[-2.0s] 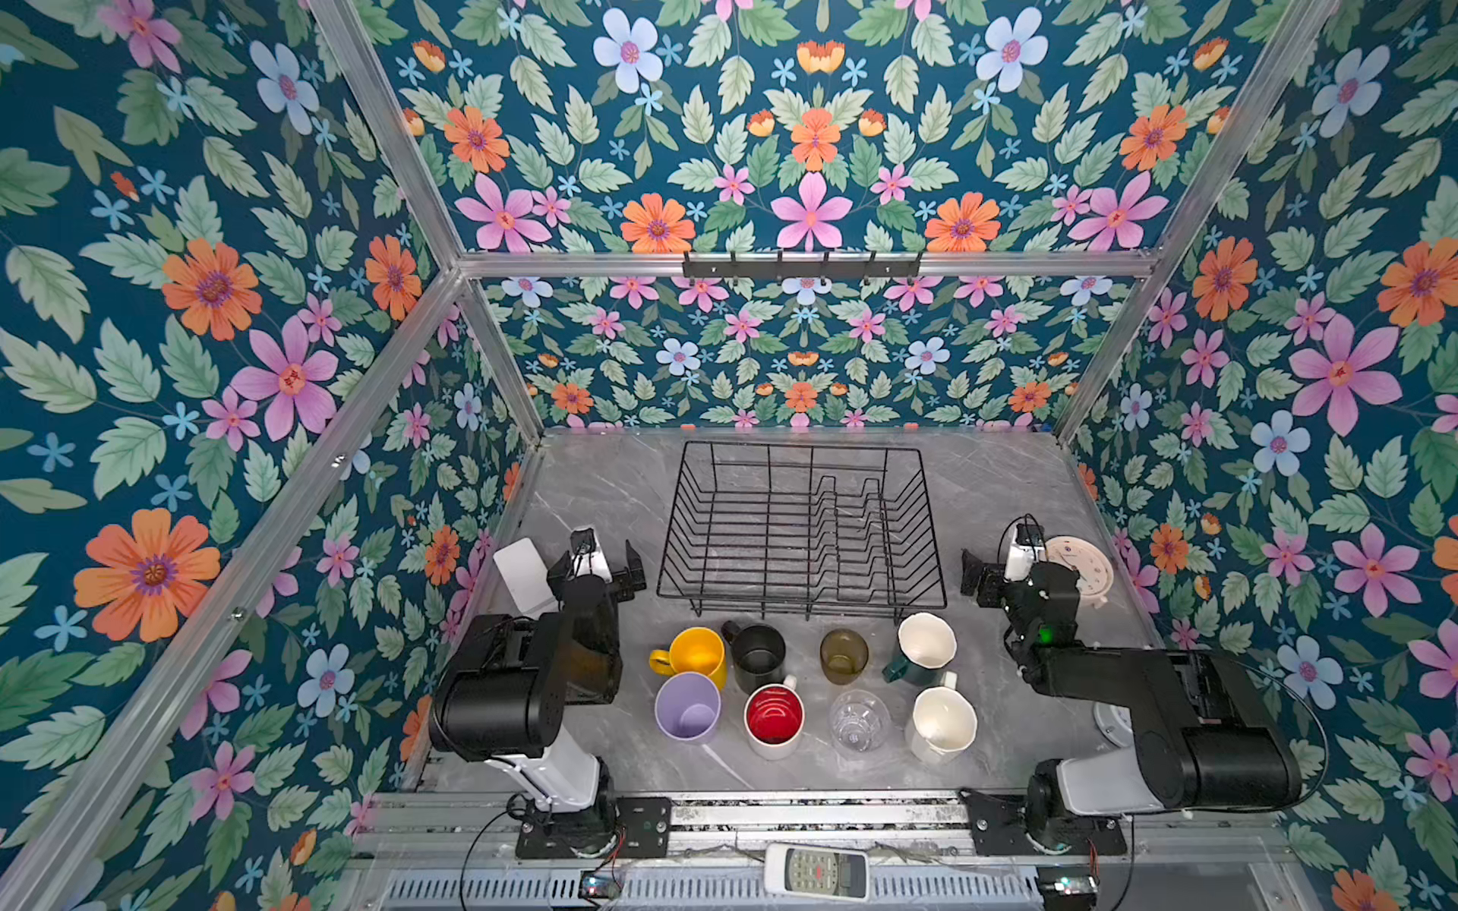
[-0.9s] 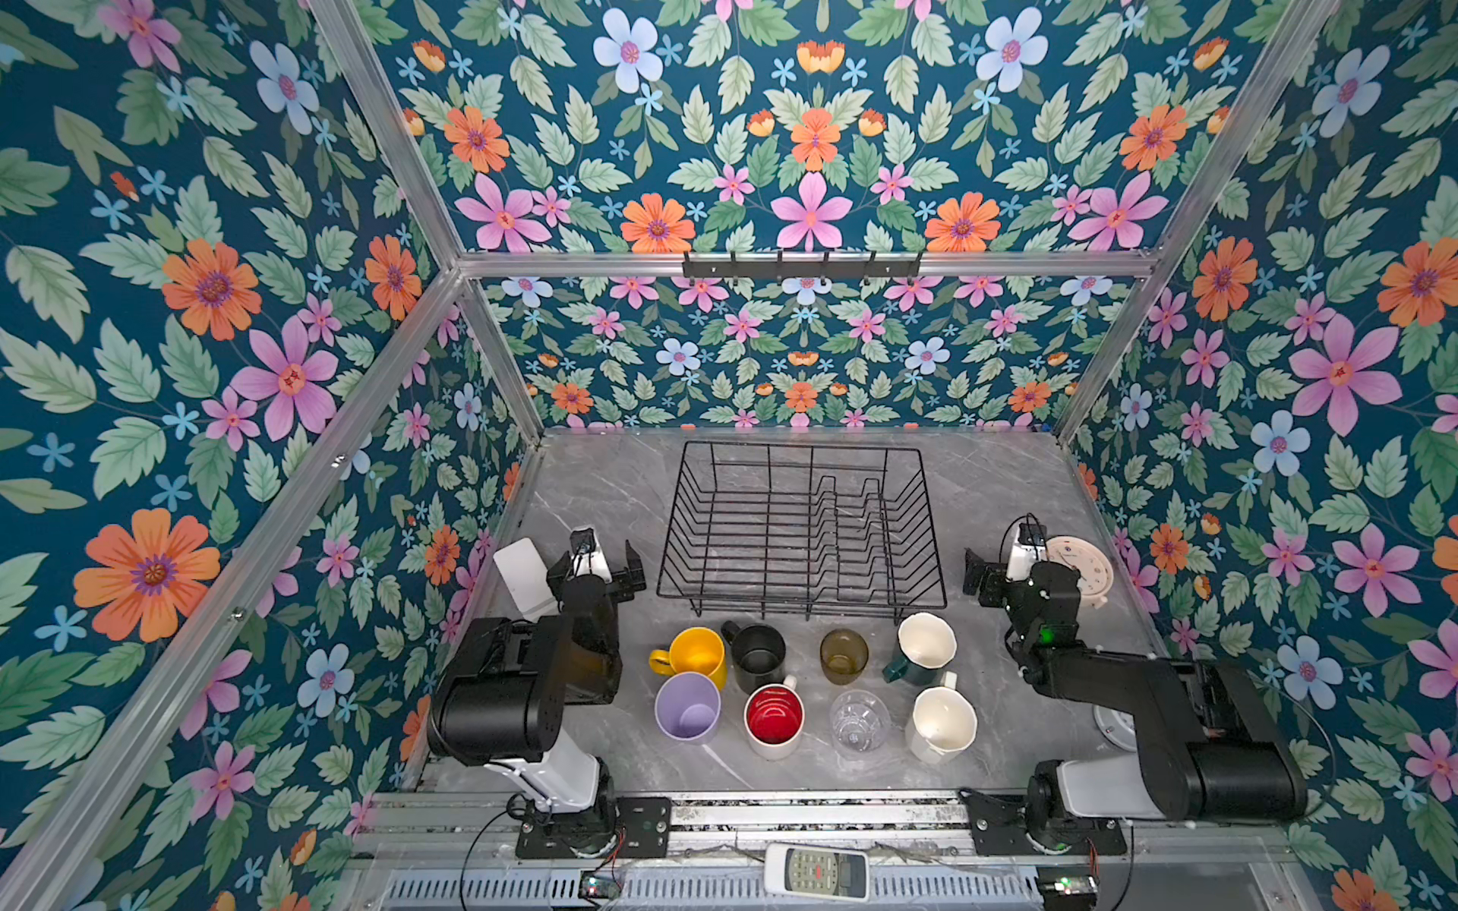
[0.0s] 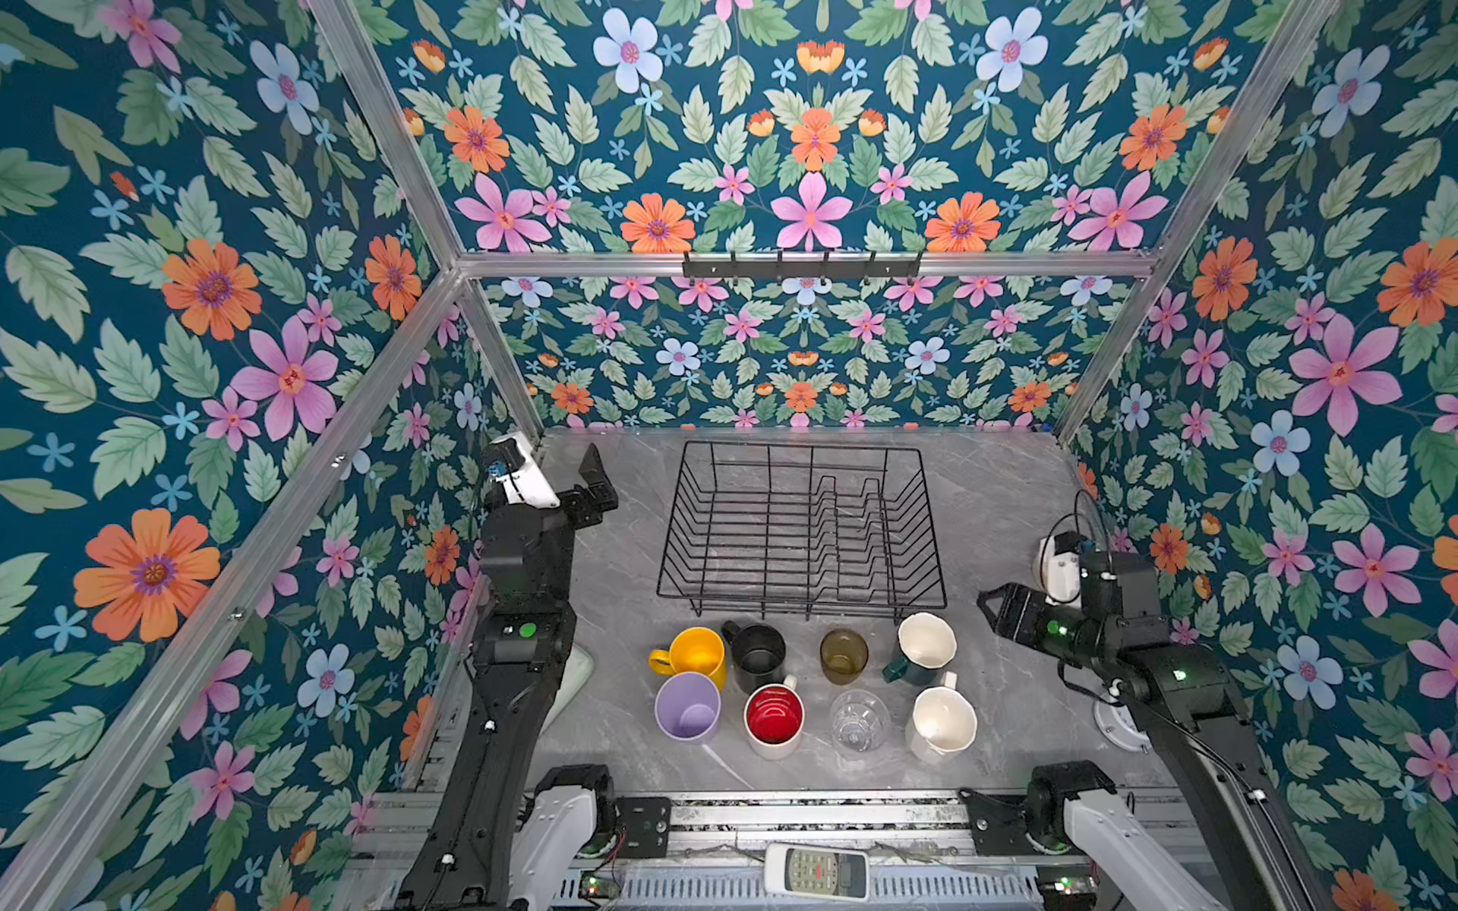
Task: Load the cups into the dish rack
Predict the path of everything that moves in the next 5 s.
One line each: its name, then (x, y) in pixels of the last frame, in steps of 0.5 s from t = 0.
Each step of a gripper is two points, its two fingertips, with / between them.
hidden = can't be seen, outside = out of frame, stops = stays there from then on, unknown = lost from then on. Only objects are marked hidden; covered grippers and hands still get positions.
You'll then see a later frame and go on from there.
white mug: (941, 722) (941, 722) (941, 722) (940, 722) (932, 720) (929, 711) (944, 697) (919, 670) (879, 619) (843, 544) (823, 526)
robot's left gripper: (526, 465)/(591, 447) (555, 473)/(619, 465) (559, 476)/(622, 469) (564, 478)/(627, 472) (565, 479)/(627, 472) (565, 479)/(627, 473) (568, 480)/(629, 474) (584, 475)/(643, 476) (623, 470)/(672, 485) (676, 482)/(699, 511) (731, 499)/(744, 532)
robot's right gripper: (978, 602)/(1013, 615) (969, 691)/(1003, 699) (955, 706)/(989, 713) (943, 704)/(970, 708) (943, 715)/(955, 716) (948, 716)/(953, 716) (969, 699)/(975, 699) (952, 680)/(957, 680) (895, 610)/(900, 610) (856, 547)/(859, 548) (832, 521)/(834, 522)

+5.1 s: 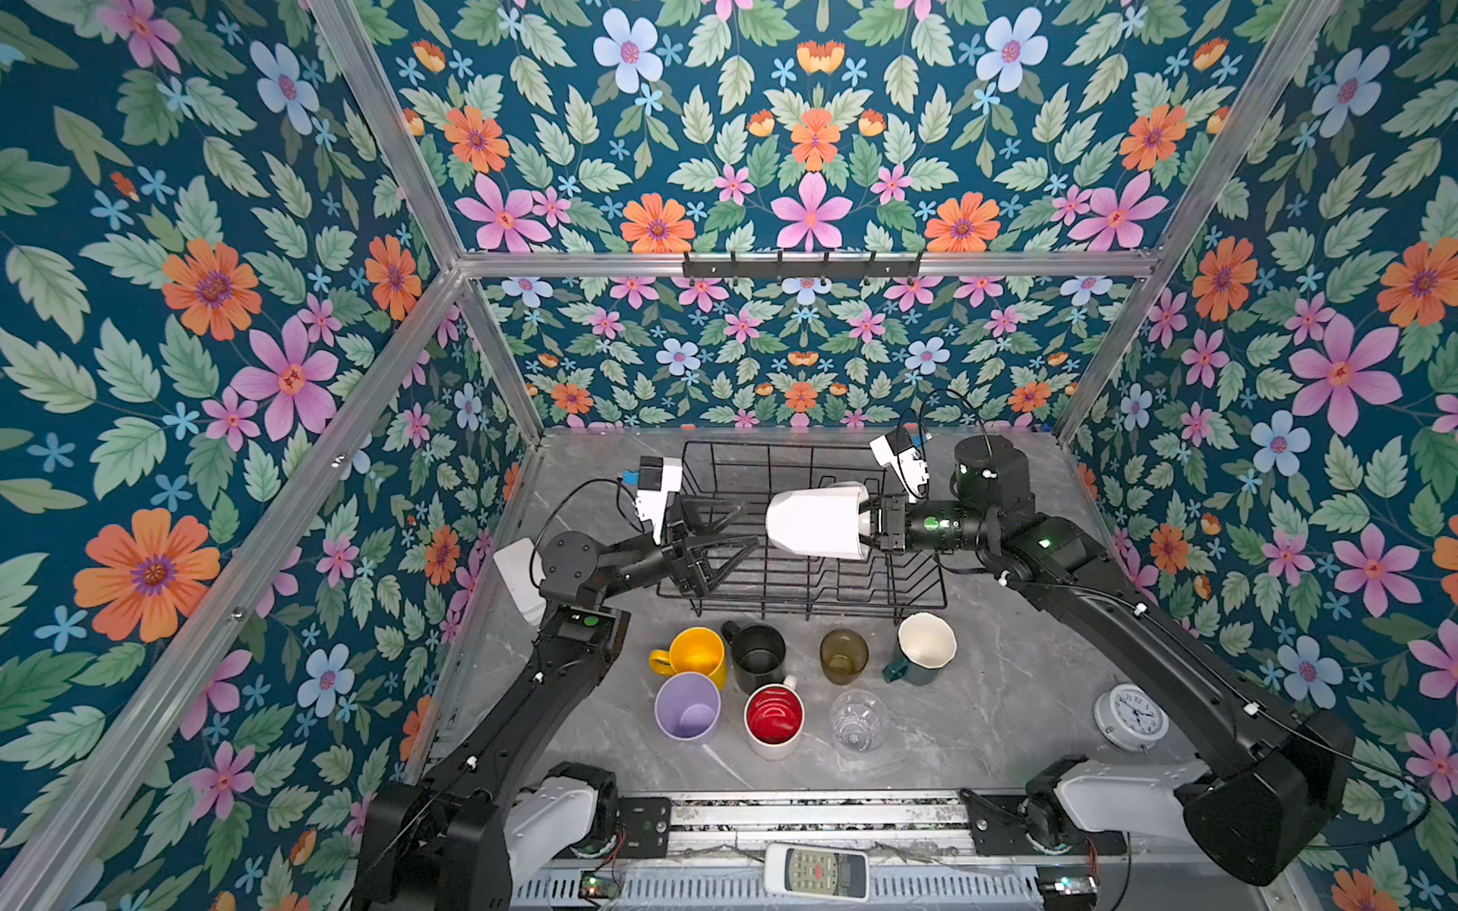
white mug: (818, 522) (789, 535) (774, 534) (791, 537) (820, 543) (818, 559) (827, 544) (811, 543) (781, 554) (761, 562) (753, 565)
robot's left gripper: (742, 501)/(753, 535) (760, 510)/(765, 551) (768, 514)/(769, 556) (770, 519)/(773, 567) (739, 519)/(764, 578) (741, 511)/(770, 572) (751, 524)/(774, 591) stops
robot's right gripper: (830, 522)/(832, 522) (801, 534)/(802, 534) (785, 535)/(786, 534) (792, 533)/(794, 533) (836, 546)/(838, 547) (830, 566)/(832, 567) (843, 545)/(845, 547) (826, 545)/(828, 547) (793, 562)/(794, 564) (773, 567)/(775, 569) (762, 572)/(764, 574)

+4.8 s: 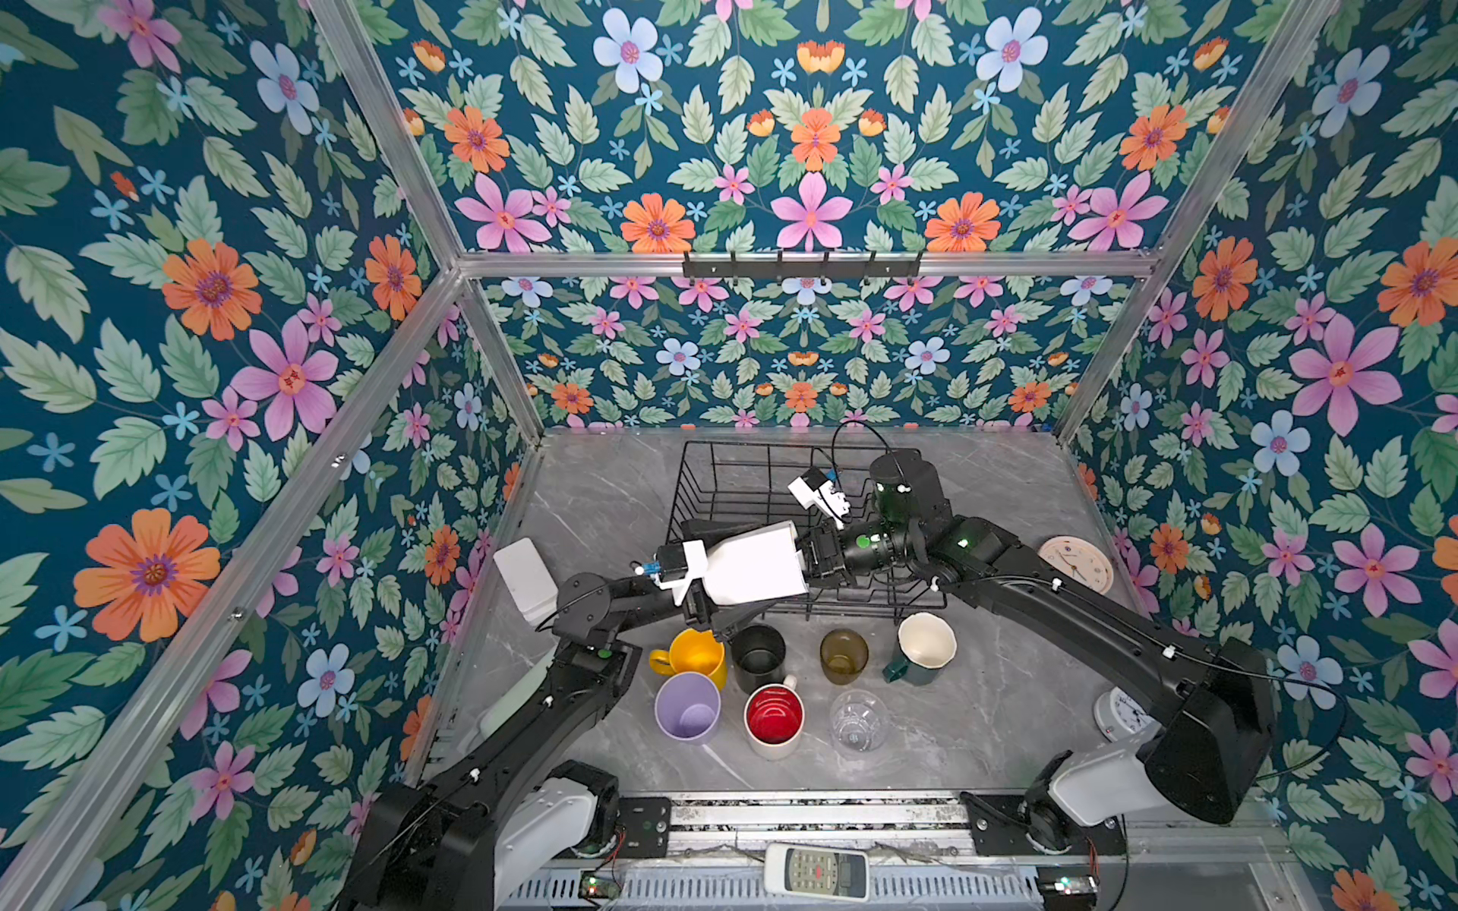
white mug: (754, 565) (752, 565) (755, 563) (756, 561) (755, 530) (754, 485) (751, 462) (740, 471) (735, 481) (734, 487) (731, 492)
robot's left gripper: (754, 525)/(775, 594) (757, 533)/(773, 595) (759, 533)/(773, 593) (759, 532)/(774, 591) (757, 522)/(774, 578) (741, 467)/(772, 500) (731, 458)/(769, 469) (720, 470)/(760, 473) (718, 478)/(758, 483) (713, 483)/(752, 490) (710, 489)/(749, 495)
robot's right gripper: (765, 571)/(767, 572) (760, 573)/(761, 574) (760, 573)/(762, 574) (762, 567)/(767, 573) (807, 553)/(815, 564) (882, 526)/(905, 543) (903, 535)/(939, 546) (914, 548)/(956, 555) (921, 558)/(966, 565) stops

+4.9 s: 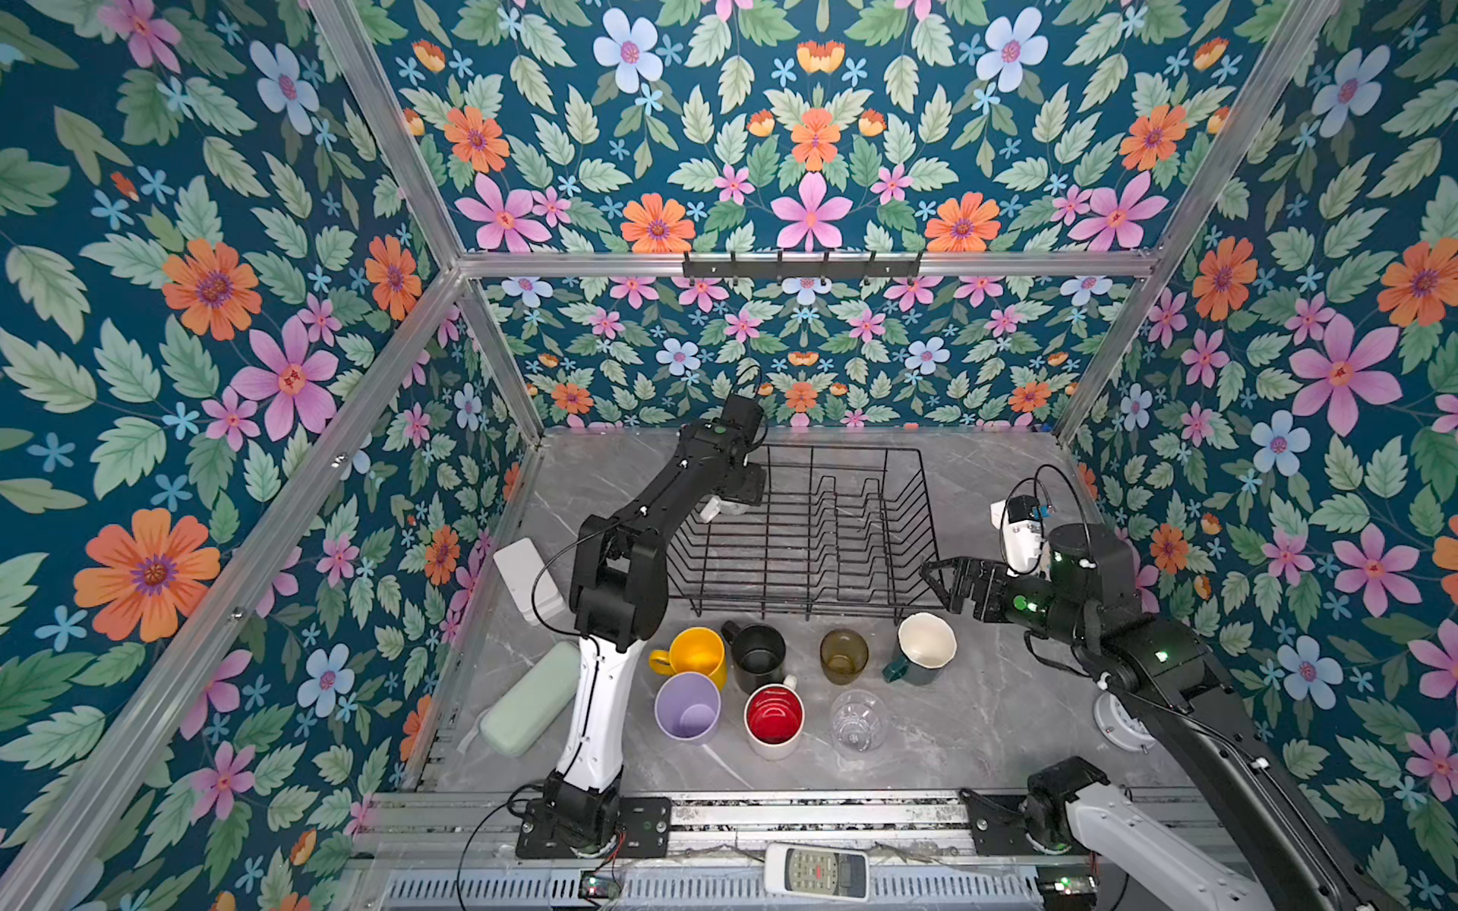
robot's left gripper: (711, 487)/(750, 494) (704, 494)/(742, 501) (704, 495)/(742, 501) (704, 495)/(746, 502) (701, 493)/(748, 502) (698, 491)/(747, 499) (696, 471)/(746, 478) (702, 460)/(751, 463) (706, 465)/(749, 466) (707, 470)/(744, 472) (703, 478)/(740, 480)

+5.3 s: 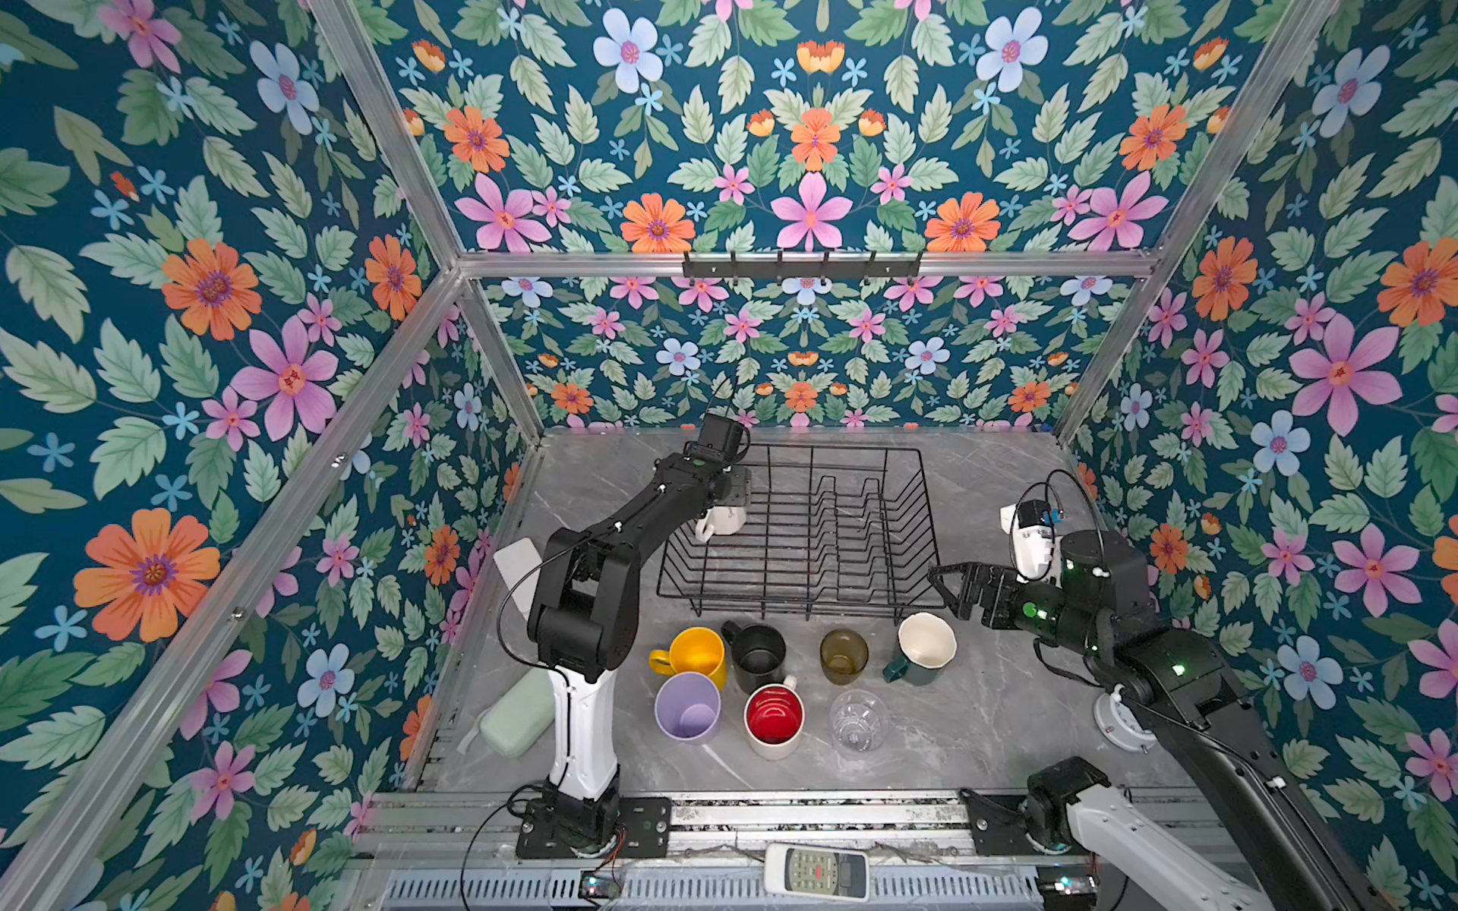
dark green mug with cream interior: (920, 647) (920, 647) (920, 647) (920, 647) (920, 647) (920, 647) (920, 647) (920, 647) (922, 647) (943, 647) (900, 612)
robot's left gripper: (701, 485)/(739, 486) (705, 486)/(742, 485) (704, 488)/(749, 488) (701, 482)/(752, 482) (681, 453)/(739, 451) (676, 462)/(733, 475) (681, 474)/(737, 493) (681, 480)/(737, 500) (681, 489)/(737, 510) (684, 491)/(738, 515) (730, 507)/(768, 551)
robot's right gripper: (929, 573)/(976, 578) (931, 575)/(977, 580) (931, 577)/(978, 582) (932, 581)/(980, 588) (941, 623)/(980, 630) (942, 645)/(971, 650) (932, 638)/(954, 640) (935, 639)/(950, 640) (945, 645)/(949, 645) (969, 650)/(974, 651) (927, 617)/(931, 618)

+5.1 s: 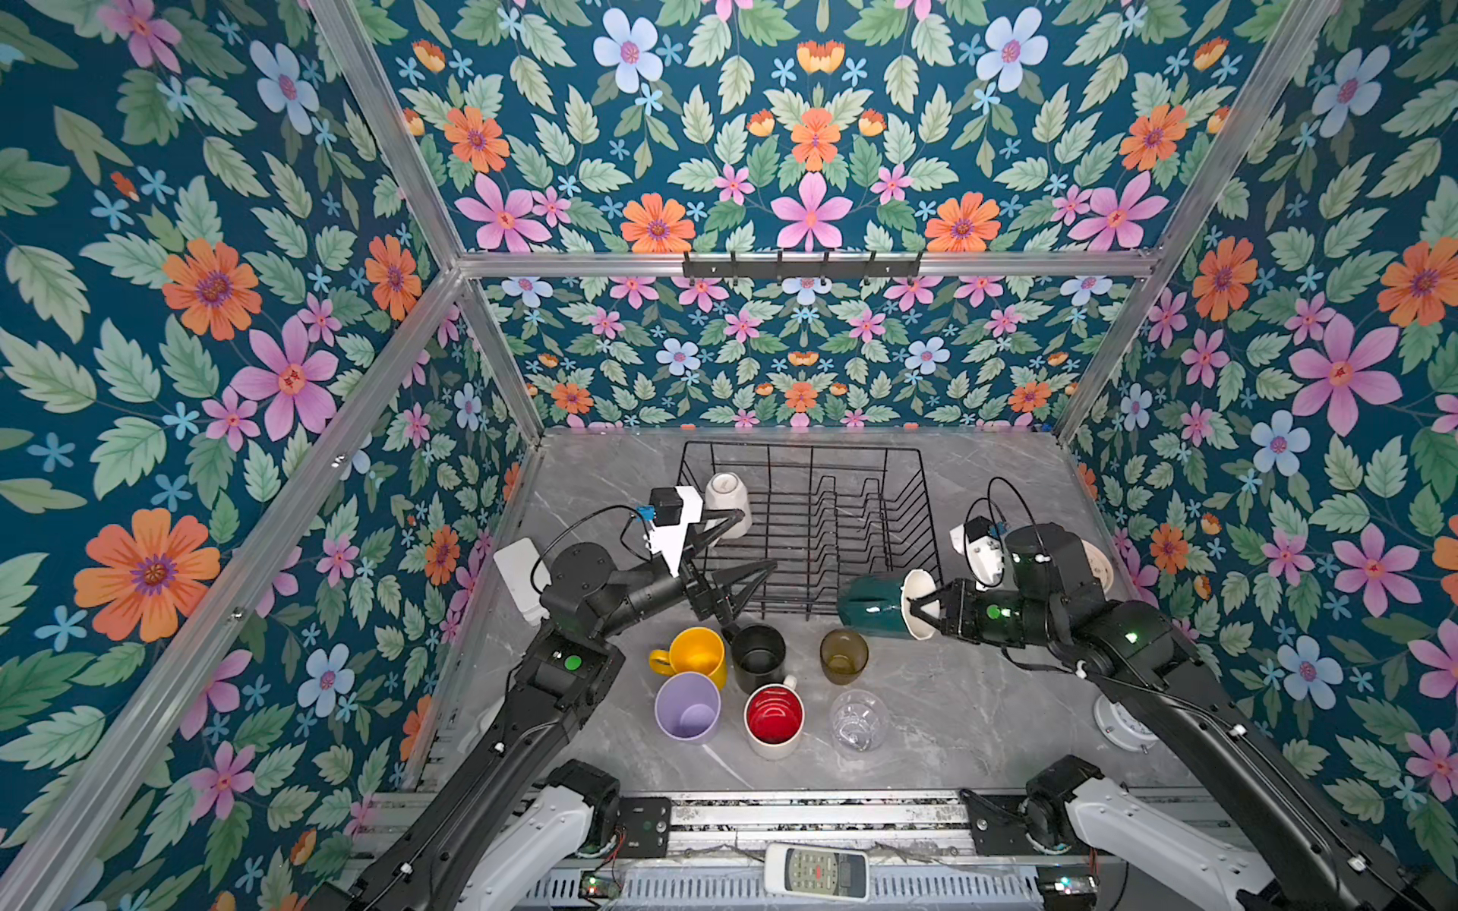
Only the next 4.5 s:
dark green mug with cream interior: (889, 604) (856, 558) (835, 545) (820, 557) (800, 566) (783, 570) (775, 571) stops
robot's left gripper: (739, 512)/(773, 559) (762, 530)/(783, 584) (769, 534)/(785, 590) stops
robot's right gripper: (910, 606)/(913, 607) (877, 563)/(878, 565) (851, 548)/(852, 550) (838, 560)/(839, 562) (826, 574)/(826, 575) (798, 574)/(799, 576) (790, 574)/(791, 576) stops

